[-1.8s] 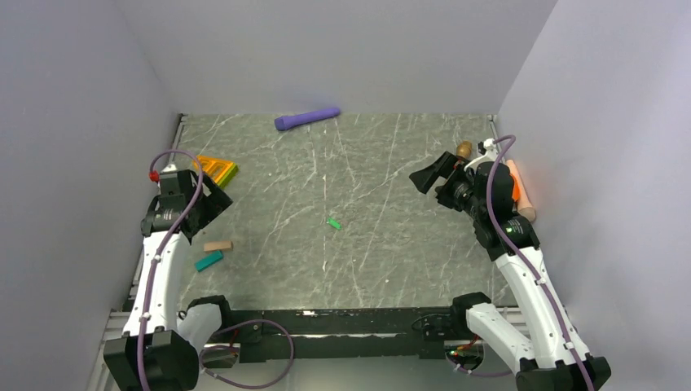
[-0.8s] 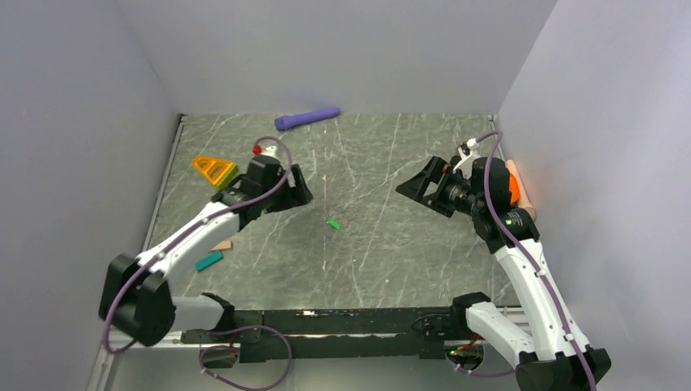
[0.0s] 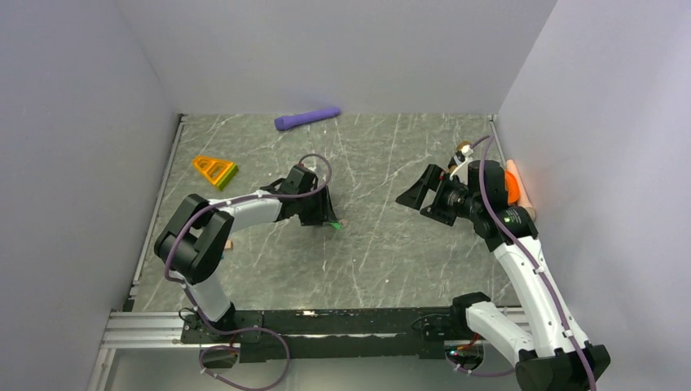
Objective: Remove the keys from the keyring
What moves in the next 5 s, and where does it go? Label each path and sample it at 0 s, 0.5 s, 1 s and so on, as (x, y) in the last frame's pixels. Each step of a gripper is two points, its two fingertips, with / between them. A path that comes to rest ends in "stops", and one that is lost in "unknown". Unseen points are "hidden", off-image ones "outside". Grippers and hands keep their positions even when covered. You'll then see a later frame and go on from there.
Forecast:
keyring with key and green tag: (336, 224) (336, 224) (336, 220) (340, 179) (338, 179) (338, 177) (340, 175) (340, 174) (334, 173) stops
robot's left gripper: (322, 223)/(336, 221) (328, 224)/(335, 223) (333, 217)/(333, 217) (337, 174)/(337, 174) (333, 166)/(333, 166) (333, 172)/(333, 172) (334, 166)/(334, 166) (335, 166)/(335, 166) (328, 163)/(328, 163) (323, 160)/(323, 160) (325, 158)/(325, 158)
robot's right gripper: (398, 199)/(421, 211) (397, 199)/(420, 211) (398, 201)/(421, 213) (394, 188)/(411, 192) (402, 173)/(400, 162) (385, 170)/(374, 161) (353, 183)/(341, 176) (338, 188)/(327, 183) (332, 187)/(325, 184) (337, 185)/(329, 181) (333, 183)/(333, 182)

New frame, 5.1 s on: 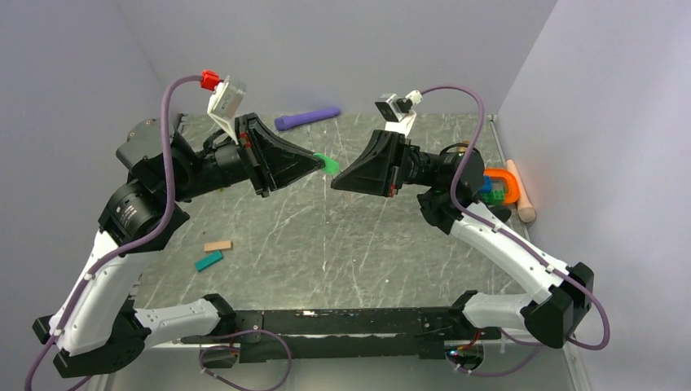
keyring with key and green tag: (331, 170) (342, 206) (361, 251) (371, 253) (366, 255) (369, 252) (369, 252) (361, 243) (356, 233) (350, 226) (345, 222)
robot's left gripper: (323, 159)/(323, 159) (289, 168)/(302, 189) (324, 194)/(332, 206) (349, 226)/(352, 238) (364, 231)/(366, 239) (366, 235)/(367, 240) (370, 241)/(370, 241) (365, 233)/(365, 233) (356, 219)/(356, 219) (347, 215)/(347, 215) (343, 210)/(343, 210)
robot's right gripper: (332, 183)/(331, 183) (339, 197)/(339, 197) (358, 251)/(359, 251) (366, 253)/(366, 252) (363, 250)/(363, 250) (364, 248)/(364, 248) (367, 249)/(367, 249) (369, 248)/(373, 226) (370, 229)/(373, 209) (356, 218)/(357, 205) (349, 216)/(349, 210)

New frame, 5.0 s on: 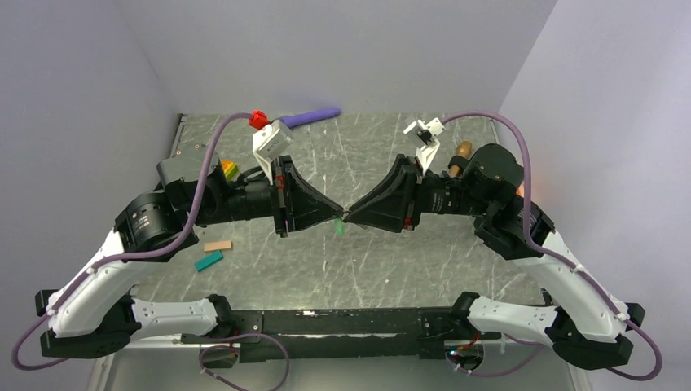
keyring with key and green tag: (344, 223) (341, 220) (339, 216) (339, 214) (338, 214) (338, 215) (338, 202) (338, 201) (339, 184) (357, 197) (347, 221)
robot's left gripper: (342, 210)/(342, 210) (340, 205)/(340, 205) (343, 200)/(343, 200) (343, 199)/(343, 199) (343, 199)/(343, 199) (341, 201)/(341, 201) (341, 186)/(341, 186) (339, 185)/(339, 185) (338, 183)/(338, 183) (285, 156)/(302, 174) (282, 169)/(304, 194)
robot's right gripper: (349, 216)/(349, 210) (346, 213)/(346, 212) (346, 214)/(346, 206) (348, 214)/(347, 202) (341, 208)/(341, 204) (340, 208)/(340, 208) (342, 192)/(342, 191) (341, 189)/(341, 189) (342, 185)/(342, 184) (363, 184)/(363, 184) (341, 207)/(341, 207)

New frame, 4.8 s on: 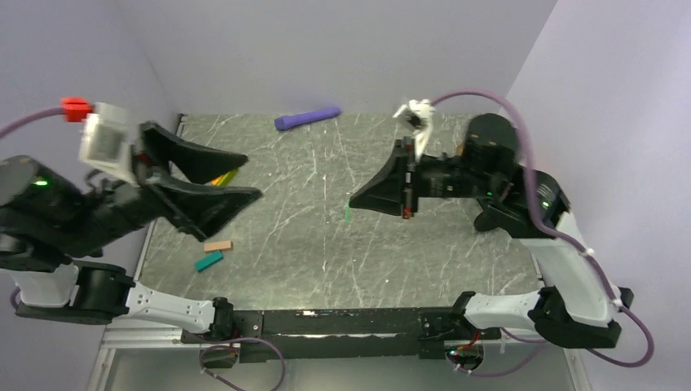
keyring with key and green tag: (349, 210) (343, 235) (338, 232) (336, 227) (335, 223) (334, 220) (332, 216) (330, 212) (327, 205) stops
robot's left gripper: (252, 158)/(266, 190) (307, 192)/(324, 205) (330, 202)/(331, 213) (333, 204)/(334, 212) (335, 206)/(336, 210) (334, 205)/(334, 205) (334, 200)/(334, 200) (333, 193)/(333, 193) (329, 190)/(329, 190) (321, 183)/(323, 190) (324, 188)/(327, 197)
robot's right gripper: (349, 200)/(349, 199) (344, 236)/(344, 236) (337, 231)/(337, 231) (335, 220)/(335, 220) (332, 217)/(332, 216) (332, 215)/(332, 215) (331, 212)/(331, 208) (330, 211)/(330, 202) (328, 201)/(328, 200) (324, 192)/(324, 192) (325, 195)/(325, 195)

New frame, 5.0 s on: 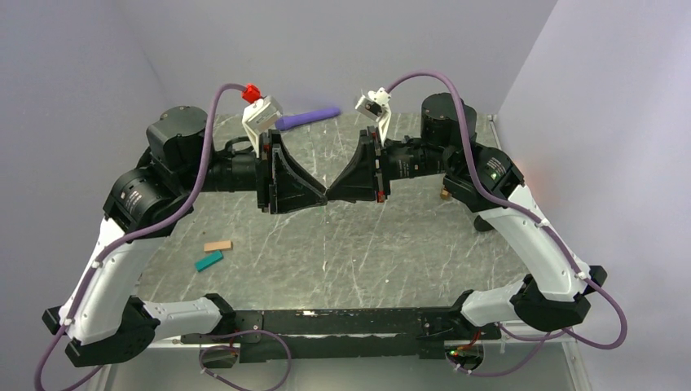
keyring with key and green tag: (325, 202) (327, 207) (327, 209) (329, 210) (325, 202) (316, 180) (311, 175) (310, 178) (308, 179) (305, 176) (304, 173)
robot's left gripper: (324, 188)/(326, 198) (323, 184)/(327, 196) (329, 194)/(330, 197) (331, 197)/(331, 197) (328, 190)/(328, 190) (317, 163)/(317, 163) (309, 158)/(309, 158) (310, 164)/(310, 164) (305, 165)/(305, 165) (303, 162)/(303, 162) (304, 158)/(304, 158)
robot's right gripper: (326, 195)/(326, 195) (328, 200)/(328, 200) (329, 200)/(329, 200) (330, 204)/(330, 204) (327, 198)/(327, 198) (314, 171)/(314, 171) (308, 167)/(307, 161) (320, 167)/(317, 150) (315, 167)/(317, 155) (311, 169)/(311, 163) (306, 169)/(307, 166)

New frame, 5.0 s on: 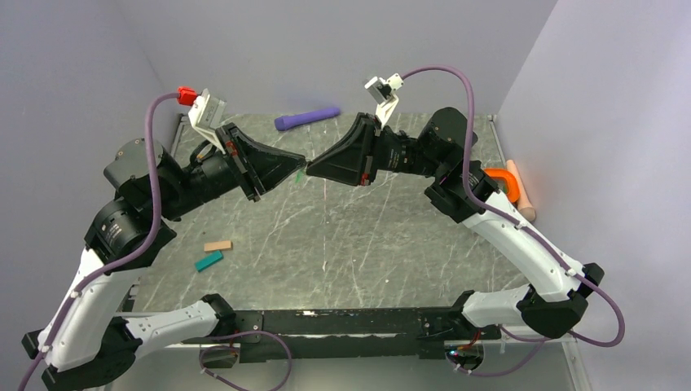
keyring with key and green tag: (304, 173) (308, 179) (320, 201) (327, 214) (331, 218) (331, 219) (330, 219) (331, 208) (328, 196) (323, 189) (317, 187)
robot's left gripper: (304, 158)/(304, 158) (304, 156)/(305, 157) (291, 148)/(302, 170) (327, 190)/(331, 201) (326, 206)/(328, 215) (330, 205)/(332, 212) (332, 206)/(332, 206) (334, 195)/(334, 195) (330, 183)/(330, 183) (325, 170)/(325, 170) (317, 169)/(317, 169)
robot's right gripper: (306, 169)/(307, 166) (307, 168)/(307, 167) (322, 198)/(322, 198) (332, 213)/(332, 213) (333, 214)/(333, 214) (333, 214)/(333, 213) (334, 212)/(334, 212) (336, 199)/(336, 199) (332, 187)/(332, 187) (327, 175)/(327, 175) (322, 174)/(322, 174)

